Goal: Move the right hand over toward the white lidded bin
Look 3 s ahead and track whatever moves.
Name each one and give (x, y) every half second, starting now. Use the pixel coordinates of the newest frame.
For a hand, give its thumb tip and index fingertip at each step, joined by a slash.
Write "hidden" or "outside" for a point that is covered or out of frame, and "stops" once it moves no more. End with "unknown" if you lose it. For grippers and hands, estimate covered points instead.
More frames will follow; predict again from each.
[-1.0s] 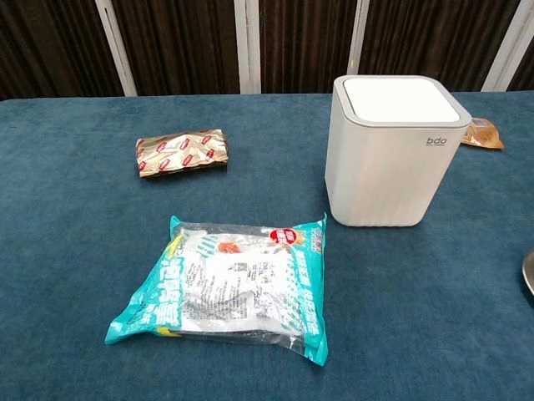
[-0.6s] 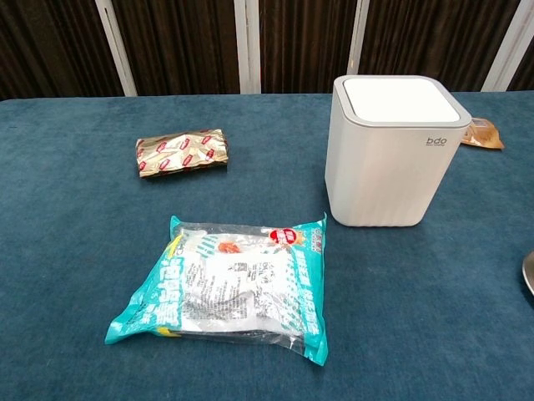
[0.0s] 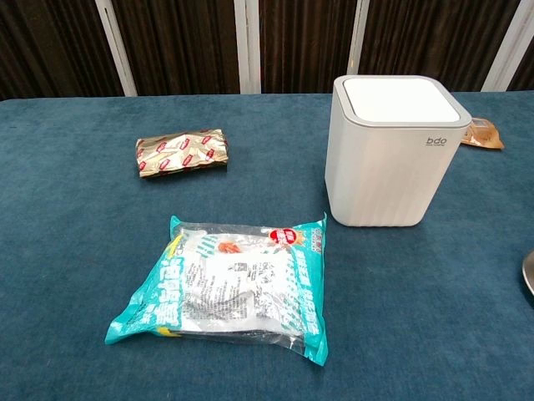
white hinged bin lid: (400, 100) (400, 100) (400, 100) (400, 100) (400, 100) (403, 93) (406, 81)
right robot hand: outside outside (532, 102)/(475, 80) (504, 98)/(436, 89) (488, 112)/(423, 104) (482, 114)/(421, 98) (479, 106)/(419, 72)

